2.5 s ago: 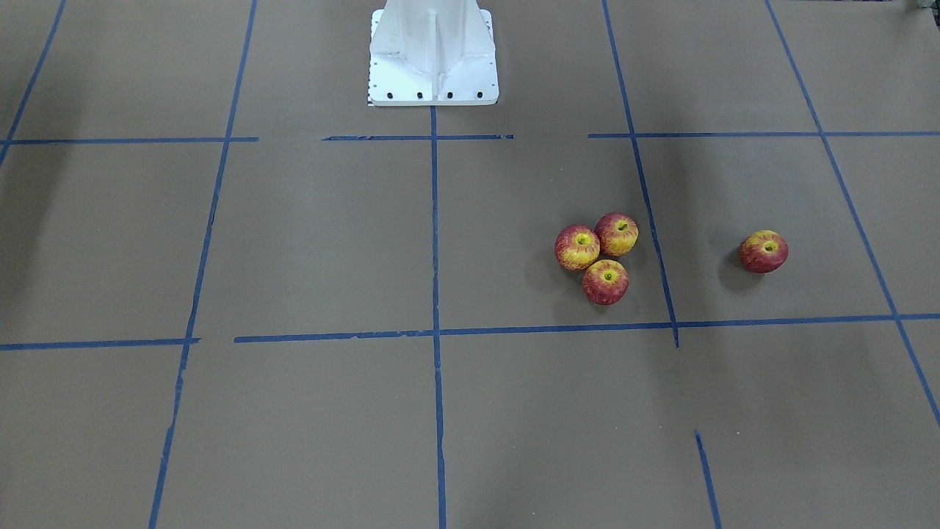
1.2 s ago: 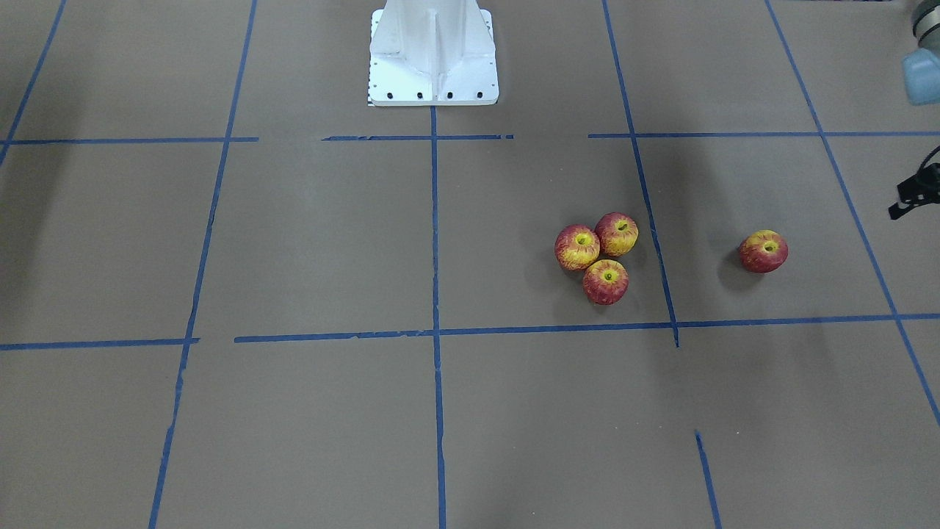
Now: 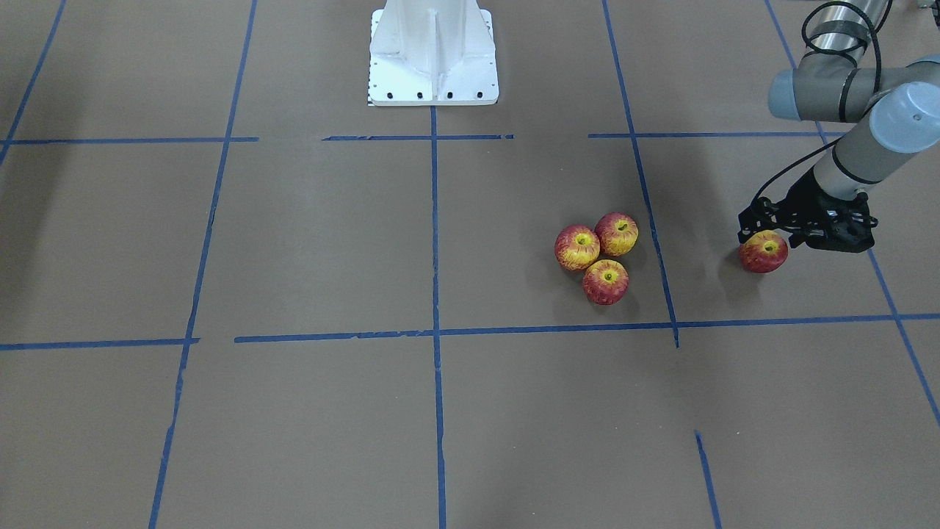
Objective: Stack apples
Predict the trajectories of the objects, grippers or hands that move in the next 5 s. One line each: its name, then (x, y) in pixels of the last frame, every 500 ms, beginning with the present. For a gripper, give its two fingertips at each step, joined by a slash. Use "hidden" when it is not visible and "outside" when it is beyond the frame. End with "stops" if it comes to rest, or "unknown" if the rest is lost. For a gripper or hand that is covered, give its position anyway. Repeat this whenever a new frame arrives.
red-yellow apple: (762, 251) (755, 248) (748, 245) (741, 241) (692, 243) (642, 246) (613, 245) (610, 241) stops
robot's left gripper: (787, 243)/(740, 238) (788, 251)/(741, 247) (785, 258)/(743, 255) (759, 248)/(724, 247) (662, 250)/(629, 251) (631, 250)/(597, 253) (628, 249)/(594, 253) (624, 245)/(590, 249) (629, 241)/(594, 246) (630, 241)/(594, 247) (635, 236)/(589, 243)

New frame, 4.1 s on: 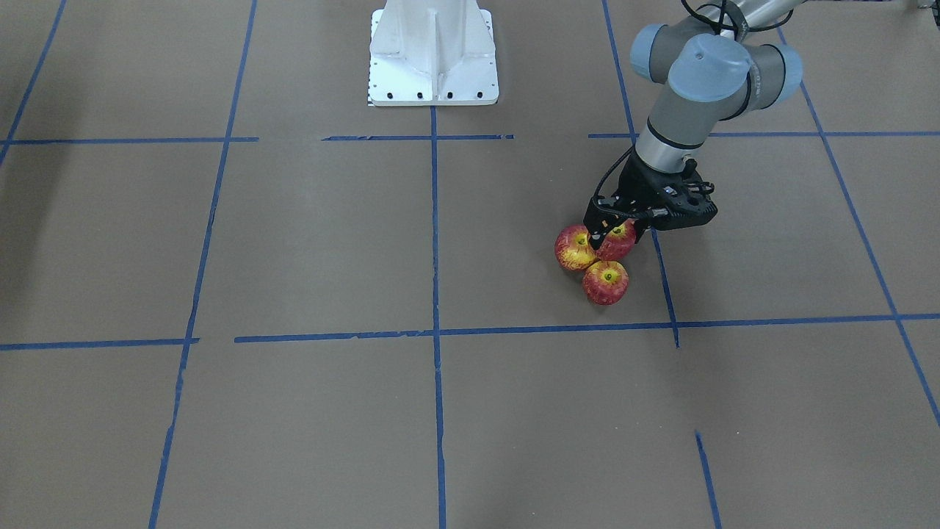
robot's left gripper: (629, 241)/(595, 246) (630, 241)/(594, 247) (636, 235)/(590, 241) (720, 229)/(666, 229) (907, 219)/(844, 209) outside outside outside outside outside outside

